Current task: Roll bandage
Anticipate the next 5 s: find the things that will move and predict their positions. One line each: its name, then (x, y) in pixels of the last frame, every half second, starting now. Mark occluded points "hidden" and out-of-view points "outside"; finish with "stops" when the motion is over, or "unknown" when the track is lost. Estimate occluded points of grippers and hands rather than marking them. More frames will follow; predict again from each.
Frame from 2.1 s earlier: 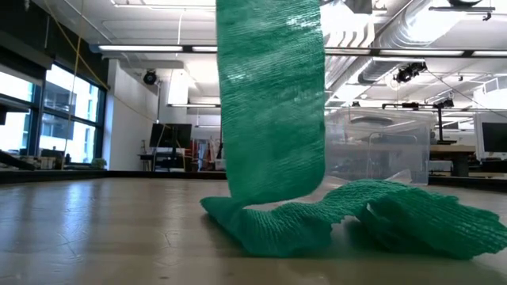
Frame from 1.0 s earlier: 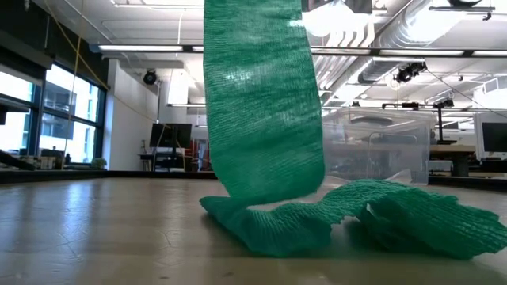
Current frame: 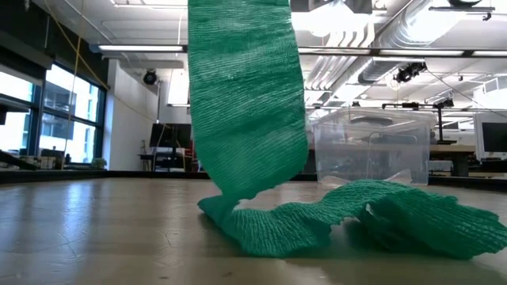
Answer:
green crepe bandage: (280, 144) (279, 144) (276, 141) (277, 141) (289, 143) (288, 143) (270, 141) (262, 139) (281, 138) (299, 137) (293, 130)

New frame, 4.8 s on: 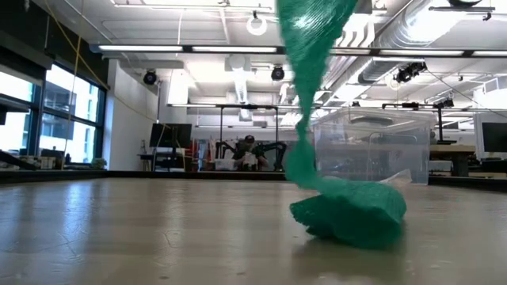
green crepe bandage: (309, 136) (274, 123) (306, 122) (290, 126) (273, 129) (275, 135) (279, 133) (260, 136) (247, 138) (240, 138) (224, 131)

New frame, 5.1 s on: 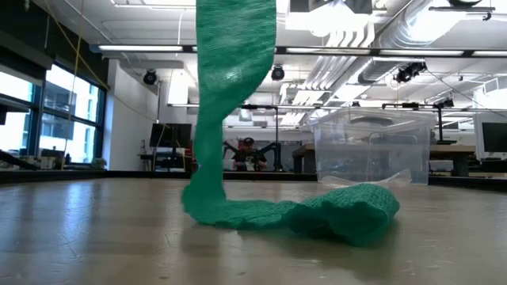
green crepe bandage: (220, 130) (214, 129) (217, 135) (242, 135) (233, 132) (239, 132) (234, 144) (221, 165) (217, 162) (199, 171) (203, 172)

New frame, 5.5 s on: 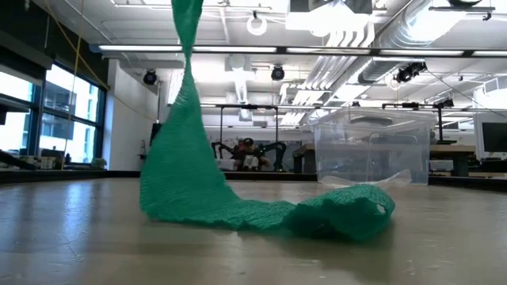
green crepe bandage: (208, 173) (214, 149) (204, 165) (221, 142) (237, 129) (252, 132) (268, 134) (275, 134) (280, 134) stops

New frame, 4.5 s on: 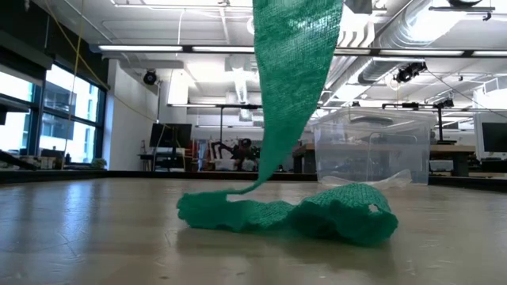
green crepe bandage: (285, 133) (282, 131) (281, 130) (279, 131) (268, 134) (288, 125) (283, 127) (279, 128) (274, 131) (263, 139) (253, 147)

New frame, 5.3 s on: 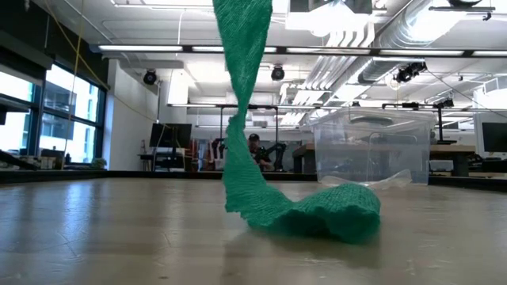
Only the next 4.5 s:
green crepe bandage: (247, 152) (246, 153) (261, 147) (323, 109) (267, 103) (287, 100) (275, 101) (272, 100) stops

